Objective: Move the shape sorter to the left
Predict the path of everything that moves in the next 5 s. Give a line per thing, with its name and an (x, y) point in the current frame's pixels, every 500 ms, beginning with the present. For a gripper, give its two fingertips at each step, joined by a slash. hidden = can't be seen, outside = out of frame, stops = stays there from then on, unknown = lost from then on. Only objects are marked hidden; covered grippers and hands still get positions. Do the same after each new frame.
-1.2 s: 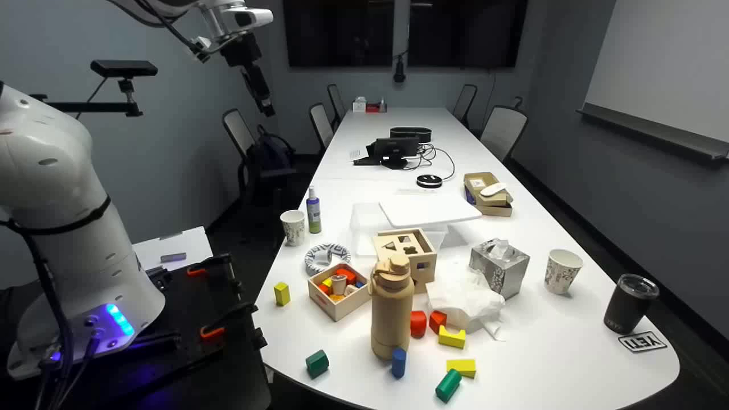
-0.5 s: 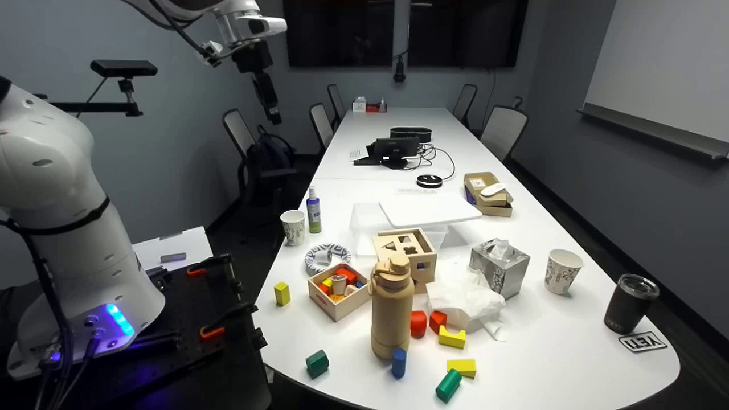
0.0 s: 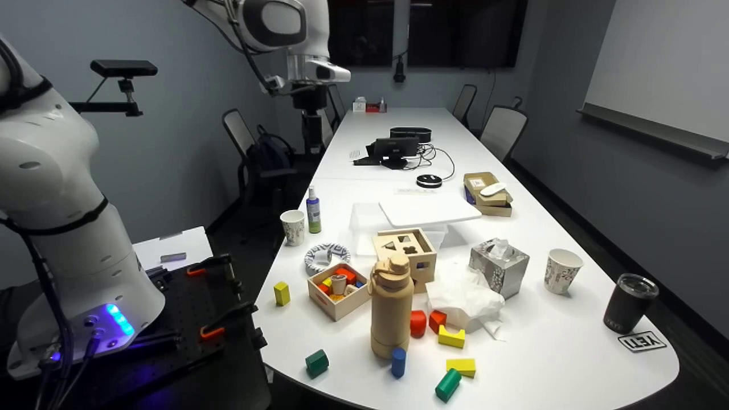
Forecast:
wooden shape sorter box: (406, 260) (406, 260) (406, 260) (406, 260) (406, 260) (406, 260) (406, 260) (405, 260) (393, 259) (388, 259) (382, 258)
gripper: (314, 163)/(309, 155) (340, 199)/(326, 189) (358, 221)/(334, 213) (379, 237)/(353, 232) (375, 242)/(351, 236) (381, 240)/(357, 234) (390, 249)/(366, 243) (390, 250)/(366, 244) (380, 253)/(356, 247) (374, 256)/(349, 250) (367, 253)/(342, 247)

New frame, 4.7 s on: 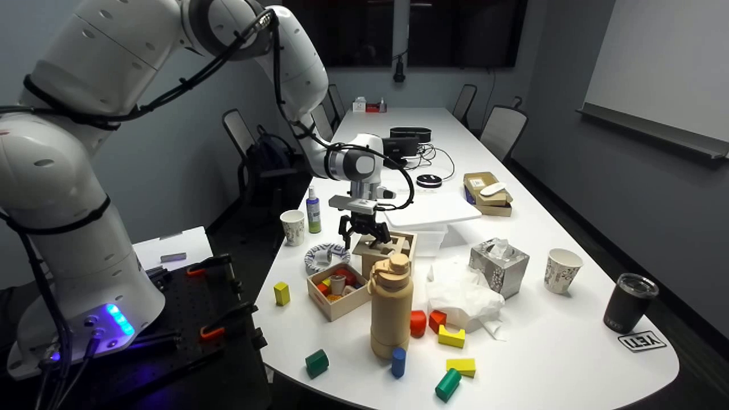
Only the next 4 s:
wooden shape sorter box: (387, 259) (379, 257) (374, 256) (366, 256) (357, 255) (352, 255) stops
wooden tray of colored blocks: (338, 290) (332, 292) (330, 294) (329, 294) stops
blue patterned paper plate: (327, 259) (323, 257) (323, 257) (321, 258) (319, 258) (313, 258) (305, 257) stops
gripper: (373, 256)/(348, 249) (363, 253)/(338, 247) (355, 251)/(330, 245) (347, 250)/(322, 244) (335, 248)/(310, 240) (324, 243)/(299, 234) (315, 242)/(290, 231) (301, 242)/(277, 228) (307, 222)/(282, 211)

